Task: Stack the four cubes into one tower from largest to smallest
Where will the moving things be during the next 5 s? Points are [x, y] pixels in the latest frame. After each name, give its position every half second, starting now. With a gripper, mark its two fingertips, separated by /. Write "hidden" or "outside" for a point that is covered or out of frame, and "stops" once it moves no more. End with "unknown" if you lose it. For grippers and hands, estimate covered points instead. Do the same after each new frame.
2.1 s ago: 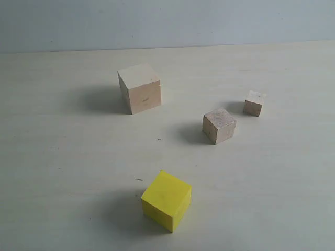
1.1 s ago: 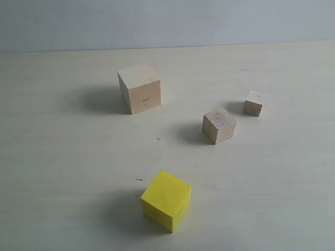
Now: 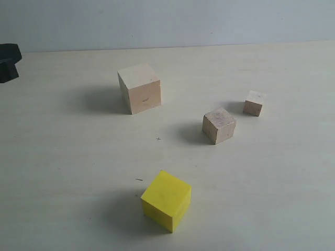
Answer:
large wooden cube: [139, 88] [139, 88] [139, 88] [139, 88] [139, 88] [139, 88] [139, 88] [139, 88] [140, 89] [141, 97] [143, 106]
robot's left gripper: [20, 51]/[21, 51] [24, 41]/[24, 41] [25, 41]/[26, 41] [34, 46]/[35, 46] [73, 29]/[73, 29] [121, 20]/[121, 20] [125, 40]/[126, 40] [136, 44]/[136, 44] [142, 61]/[142, 61] [148, 67]/[148, 67] [151, 78]/[151, 78]
robot's right gripper: outside outside outside outside [334, 106]/[334, 106] [282, 142]/[282, 142] [277, 146]/[277, 146] [275, 144]/[276, 144] [276, 143]/[276, 143] [278, 138]/[278, 138] [282, 130]/[282, 130]

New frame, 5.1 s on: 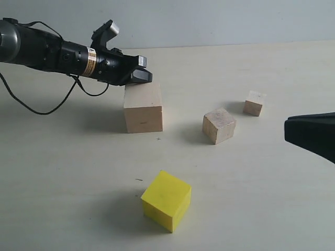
large wooden cube: [143, 108] [142, 115] [142, 122] stops
robot's left gripper: [153, 80]/[153, 80] [154, 92]/[155, 92] [150, 78]/[150, 78] [121, 2]/[121, 2] outside outside outside outside outside [41, 22]/[42, 22] [42, 23]/[43, 23]
robot's right gripper: [282, 130]/[282, 130] [283, 129]/[283, 129] [283, 128]/[284, 128] [293, 108]/[293, 108] [274, 87]/[277, 86] [230, 24]/[245, 16] [161, 105]/[194, 73] [150, 167]/[186, 126] [158, 200]/[189, 158] [155, 214]/[187, 173] [154, 219]/[183, 182]

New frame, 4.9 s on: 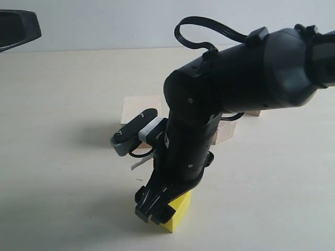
yellow cube: [166, 200] [171, 201] [177, 168] [212, 84] [195, 73] [161, 55] [151, 72] [146, 88] [143, 95] stops
robot's left gripper: [42, 23]/[43, 23] [44, 25]/[44, 25] [50, 31]/[50, 31] [60, 47]/[60, 48] stops
robot's right gripper: [155, 222]/[185, 183] [159, 215]/[181, 186] [164, 186]/[185, 154] [200, 94]/[219, 67] [181, 89]/[188, 64] [154, 56]/[158, 30] [143, 80]/[146, 54] [144, 97]/[146, 71] [143, 104]/[145, 80] [144, 107]/[145, 82] [142, 107]/[143, 83]

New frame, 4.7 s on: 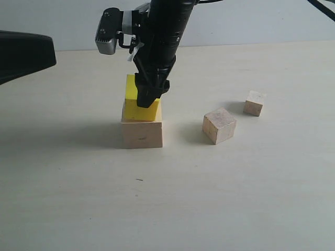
robot's left gripper: [61, 49]/[61, 49] [61, 49]/[61, 50] [61, 50]/[61, 50] [61, 50]/[61, 50] [61, 50]/[62, 50] [61, 50]/[62, 50] [61, 50]/[62, 50] [60, 49]/[60, 49] [60, 84]/[60, 85] [58, 82]/[59, 83] [64, 90]/[64, 90]
robot's right gripper: [142, 107]/[143, 83] [143, 107]/[143, 82] [142, 107]/[143, 83] [141, 107]/[142, 82] [135, 104]/[138, 79] [132, 104]/[136, 80] [131, 111]/[136, 83] [135, 55]/[141, 44] [170, 39]/[170, 39] [182, 93]/[183, 93] [169, 93]/[169, 93]

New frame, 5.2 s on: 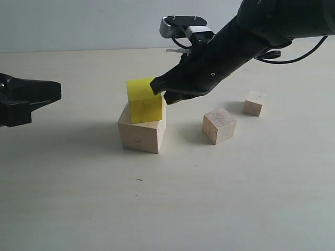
robot's left gripper: [62, 89]/[63, 89] [62, 88]/[62, 88] [62, 88]/[62, 88] [57, 88]/[58, 88] [104, 80]/[104, 80] [116, 93]/[116, 93] [122, 91]/[123, 91] [123, 92]/[123, 92] stops
robot's right gripper: [166, 100]/[167, 100] [160, 110]/[160, 110] [158, 112]/[158, 112] [165, 109]/[165, 109] [166, 107]/[166, 107] [166, 106]/[167, 106] [165, 107]/[166, 107] [158, 107]/[158, 107] [157, 111]/[157, 111] [157, 112]/[157, 112] [154, 112]/[154, 112]

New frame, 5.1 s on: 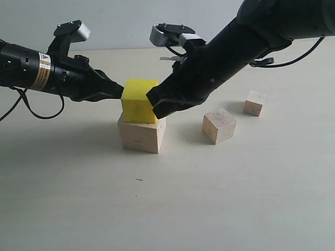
robot's left gripper: [125, 93]/[126, 93] [126, 87]/[127, 87] [123, 85]/[124, 86] [106, 85]/[106, 85] [107, 85]/[107, 85] [107, 85]/[107, 85] [107, 85]/[107, 85] [107, 85]/[107, 85] [107, 85]/[107, 85] [107, 85]/[107, 85] [100, 85]/[100, 85]
robot's right gripper: [155, 115]/[155, 115] [163, 113]/[163, 113] [170, 105]/[170, 105] [173, 120]/[173, 120] [167, 115]/[167, 115] [166, 115]/[166, 115] [162, 111]/[162, 111] [165, 124]/[165, 124] [164, 131]/[164, 130] [171, 121]/[171, 121] [239, 93]/[240, 93]

